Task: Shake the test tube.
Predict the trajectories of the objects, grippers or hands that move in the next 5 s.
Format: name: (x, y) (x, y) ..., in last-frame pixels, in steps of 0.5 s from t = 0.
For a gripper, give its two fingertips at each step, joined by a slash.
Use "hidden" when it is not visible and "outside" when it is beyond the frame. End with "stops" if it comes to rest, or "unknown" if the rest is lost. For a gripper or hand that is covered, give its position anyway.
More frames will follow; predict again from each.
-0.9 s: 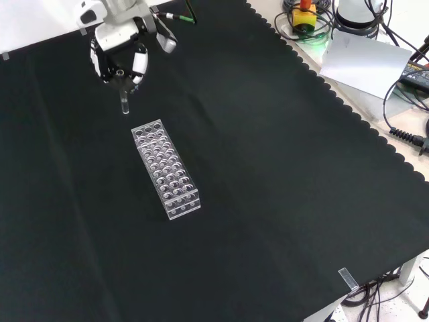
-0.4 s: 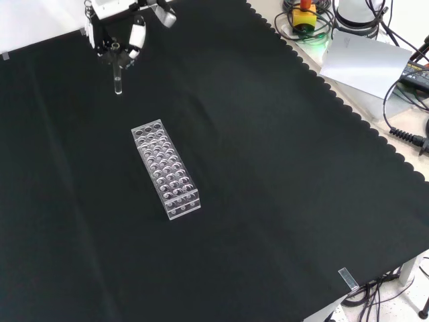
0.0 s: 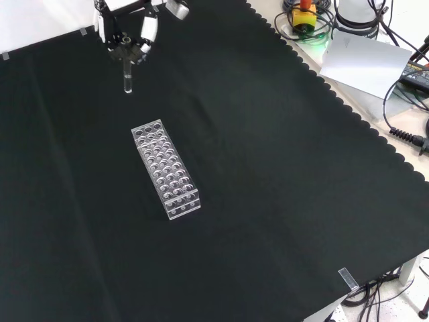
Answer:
clear glass test tube: (127, 66) (155, 88) (158, 78) (159, 69) (151, 60) (144, 51) (172, 83) (176, 92) (152, 64) (137, 41) (147, 61)
robot gripper: (122, 54)/(132, 56) (150, 75)/(160, 78) (153, 66)/(163, 68) (153, 56)/(164, 59) (146, 48)/(157, 50) (139, 39)/(149, 42) (167, 71)/(177, 74) (172, 79)/(182, 82) (149, 50)/(159, 54) (134, 28)/(143, 32) (144, 48)/(154, 51)

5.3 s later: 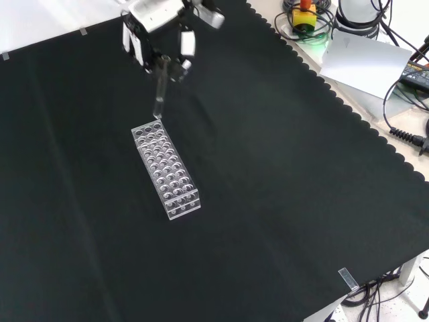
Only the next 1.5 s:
clear glass test tube: (162, 88) (186, 112) (174, 97) (153, 75)
robot gripper: (158, 74)/(168, 77) (182, 98)/(193, 101) (170, 84)/(180, 87) (151, 62)/(160, 66)

